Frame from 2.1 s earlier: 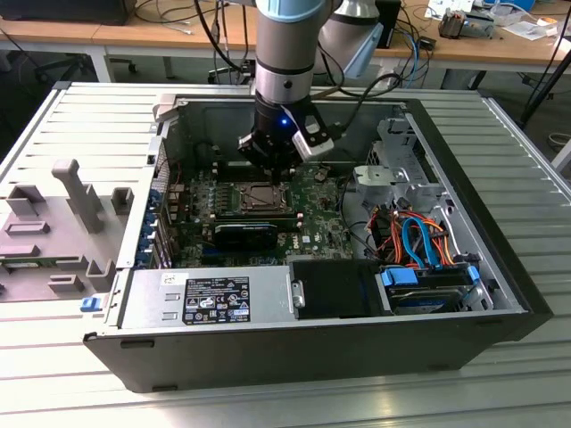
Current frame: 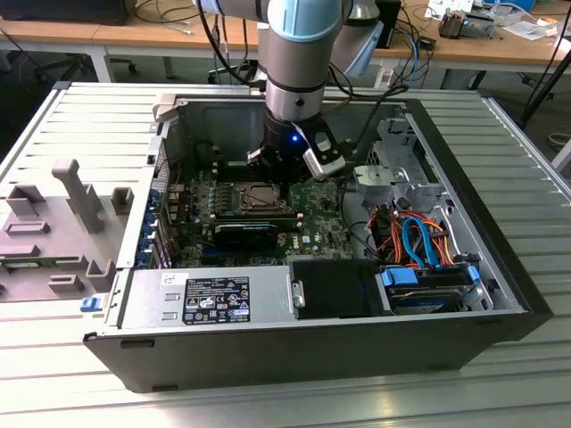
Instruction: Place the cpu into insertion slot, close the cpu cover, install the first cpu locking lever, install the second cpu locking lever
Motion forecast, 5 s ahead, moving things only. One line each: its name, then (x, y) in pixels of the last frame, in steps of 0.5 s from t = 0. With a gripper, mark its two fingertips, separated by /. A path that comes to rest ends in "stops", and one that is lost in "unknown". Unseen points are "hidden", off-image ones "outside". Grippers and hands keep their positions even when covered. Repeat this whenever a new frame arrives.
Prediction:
gripper: (283, 196)/(282, 196) (284, 200)/(284, 201) (285, 207)/(285, 207) (285, 210)/(285, 210) stops

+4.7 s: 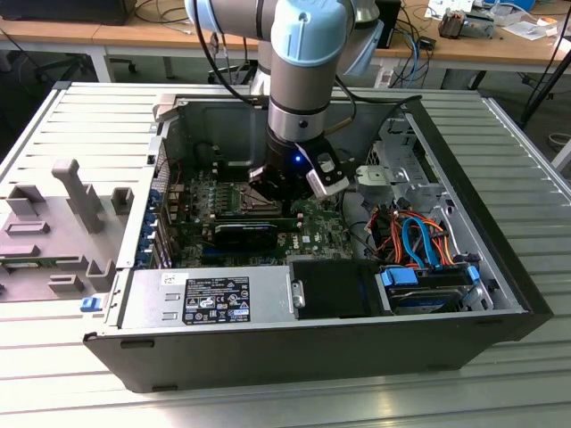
metal cpu locking lever: (260, 200) (260, 200) (260, 200) (259, 203) (258, 206) (258, 208) stops
gripper: (285, 212)/(285, 213) (285, 211)/(285, 211) (282, 211)/(282, 211) (278, 211)/(278, 211) (270, 211)/(269, 211) (254, 210)/(253, 210) (242, 210)/(242, 210) (240, 210)/(239, 210) (238, 211)/(237, 211) stops

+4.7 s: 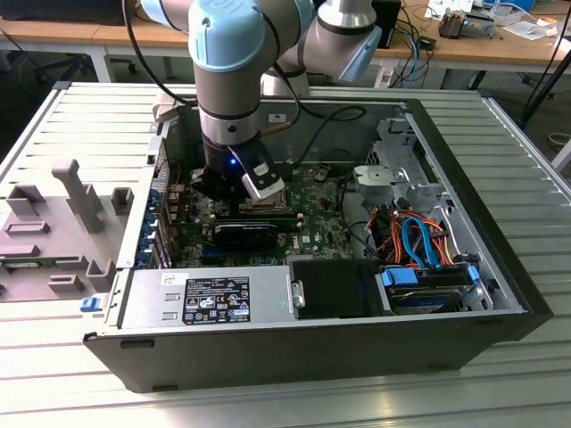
gripper: (235, 211)/(235, 211) (235, 210)/(235, 210) (235, 210)/(235, 210) (235, 211)/(235, 211) (235, 208)/(235, 208) (235, 204)/(235, 204) (235, 201)/(235, 201) (235, 199)/(235, 199) (235, 196)/(235, 196) (235, 192)/(235, 192) (235, 189)/(234, 189)

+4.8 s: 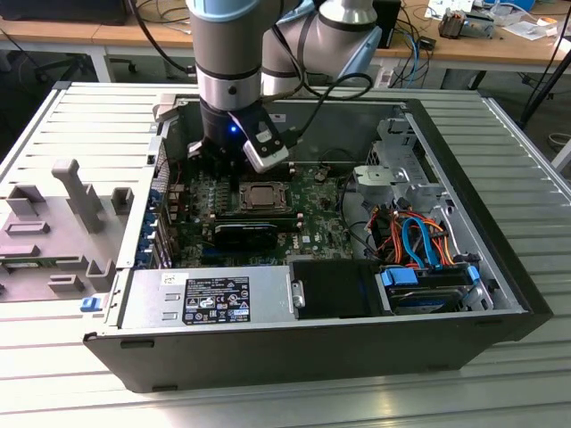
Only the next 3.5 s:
gripper: (235, 190)/(234, 190) (235, 188)/(234, 188) (235, 188)/(234, 188) (242, 188)/(242, 188) (257, 187)/(257, 187) (265, 187)/(265, 187) stops

